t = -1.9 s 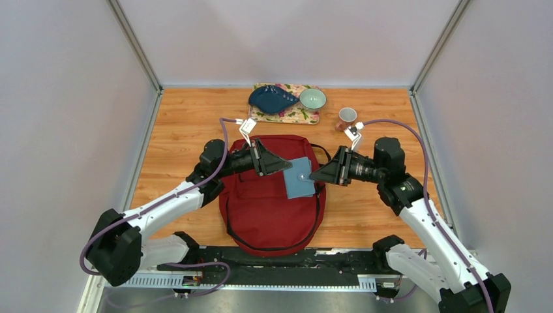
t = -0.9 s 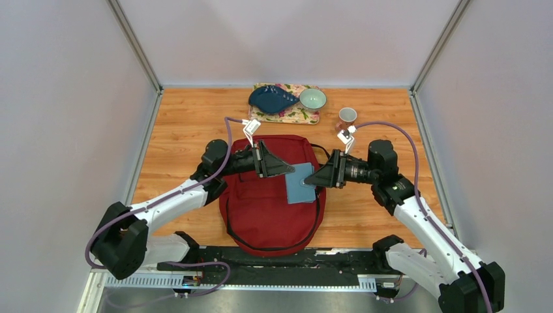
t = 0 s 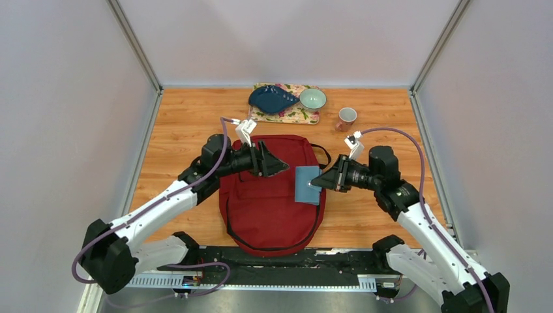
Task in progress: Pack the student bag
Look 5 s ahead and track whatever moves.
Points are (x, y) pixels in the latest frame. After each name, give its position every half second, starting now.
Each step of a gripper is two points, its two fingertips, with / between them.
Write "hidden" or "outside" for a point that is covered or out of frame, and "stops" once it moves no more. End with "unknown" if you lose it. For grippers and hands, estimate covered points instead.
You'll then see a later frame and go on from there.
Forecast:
blue wallet: (308, 185) (318, 181) (321, 180) (320, 181) (319, 182) (318, 183) (311, 187) (296, 193) (279, 197) (285, 190) (299, 178)
red backpack: (272, 195) (272, 195) (272, 195) (272, 195) (272, 195) (272, 195) (272, 195) (272, 195) (272, 195) (278, 194) (287, 192)
robot's left gripper: (279, 163)/(288, 166) (264, 154)/(278, 162) (255, 164)/(268, 175) (258, 173)/(270, 187) (258, 179)/(269, 194) (264, 179)/(267, 183) (265, 178)/(265, 178) (266, 174)/(266, 174) (267, 172)/(267, 172) (272, 171)/(272, 171) (282, 168)/(282, 168)
robot's right gripper: (312, 181)/(313, 182) (325, 178)/(325, 178) (325, 178)/(326, 178) (324, 179)/(324, 179) (323, 180)/(323, 180) (322, 181)/(323, 181) (318, 181)/(318, 181) (294, 191)/(294, 191) (282, 192)/(283, 192) (292, 180)/(292, 180) (306, 168)/(306, 169)

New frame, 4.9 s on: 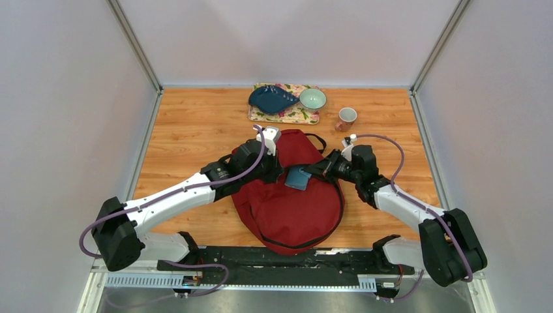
blue wallet: (299, 177) (301, 180) (295, 178) (290, 176) (289, 173) hidden hidden (280, 169) (280, 169) (279, 169) hidden
robot's right gripper: (305, 168)/(306, 169) (308, 173)/(308, 173) (304, 174)/(305, 174) (294, 168)/(294, 168) (299, 165)/(299, 165) (289, 162)/(290, 163) (279, 156)/(284, 161) (301, 162)/(306, 165) (291, 173)/(291, 173) (286, 173)/(286, 173) (286, 174)/(286, 174)

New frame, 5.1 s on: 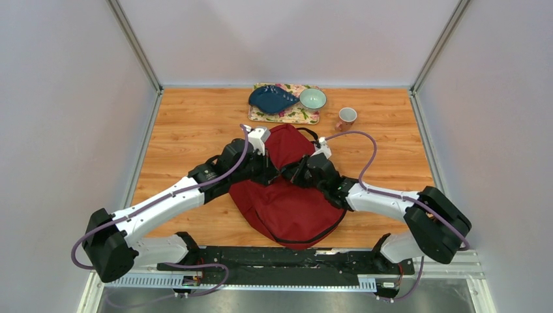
robot's left gripper: (280, 173)/(280, 173) (281, 174)/(281, 174) (280, 178)/(283, 179) (270, 180)/(283, 184) (269, 187)/(281, 193) (274, 192)/(275, 193) (274, 193)/(274, 193) (274, 192)/(274, 192) (277, 194)/(277, 194) (279, 197)/(279, 197) (281, 197)/(281, 197)
robot's right gripper: (284, 173)/(284, 173) (279, 167)/(279, 167) (304, 166)/(311, 168) (313, 173)/(320, 174) (312, 175)/(319, 177) (311, 176)/(319, 178) (299, 165)/(304, 165) (293, 173)/(294, 173) (289, 170)/(292, 170) (295, 174)/(298, 174) (296, 183)/(298, 183)

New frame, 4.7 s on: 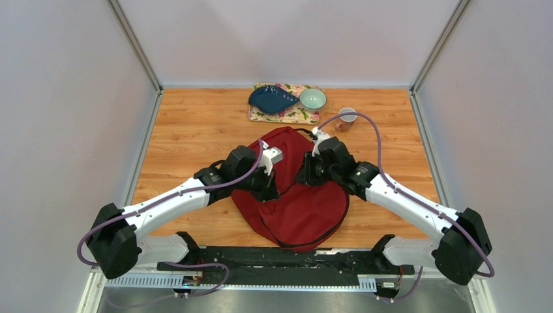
robot's right gripper: (295, 179)/(297, 178) (297, 183)/(298, 183) (307, 181)/(307, 181) (295, 172)/(295, 172) (296, 176)/(300, 176) (305, 177)/(307, 177) (300, 178)/(304, 178) (301, 176)/(306, 176) (293, 172)/(298, 171) (297, 174)/(300, 174) (308, 169)/(322, 167)

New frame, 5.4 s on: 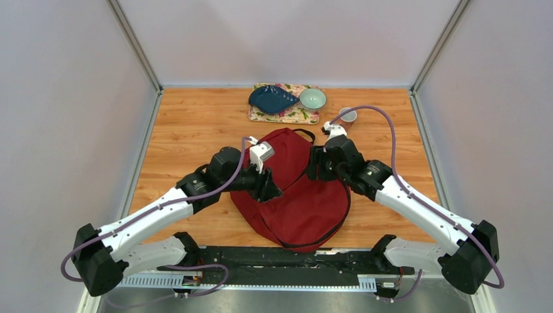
robot's left gripper: (276, 187)/(282, 193) (236, 194)/(252, 194) (245, 199)/(257, 193) (250, 196)/(260, 189) (252, 197)/(263, 190) (256, 194)/(257, 194) stops
robot's right gripper: (306, 170)/(320, 169) (295, 177)/(307, 174) (287, 185)/(298, 182) (284, 189)/(296, 184) (281, 193)/(292, 189) (278, 198)/(289, 193) (264, 192)/(273, 185) (263, 200)/(269, 193) (262, 195)/(268, 189) stops

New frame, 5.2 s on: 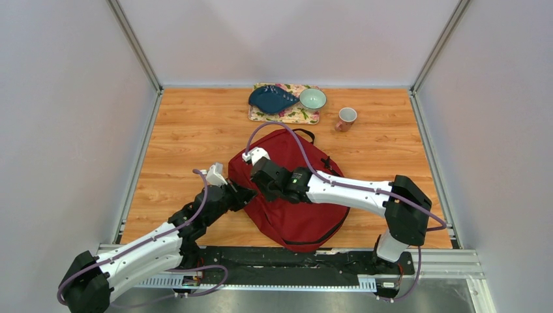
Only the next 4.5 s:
red backpack: (289, 189) (289, 189) (288, 189) (281, 191) stops
robot's left gripper: (256, 191)/(256, 191) (256, 191)/(256, 191) (250, 188)/(250, 188) (234, 185)/(242, 182) (244, 194)/(254, 191) (245, 199)/(257, 196) (253, 193)/(253, 193) (246, 195)/(246, 195) stops
robot's right gripper: (264, 191)/(267, 189) (267, 188)/(267, 188) (275, 177)/(275, 177) (268, 181)/(268, 181) (267, 182)/(267, 182) (266, 183)/(266, 183) (266, 184)/(266, 184) (285, 169)/(285, 169) (304, 167)/(304, 167) (308, 172)/(308, 172)

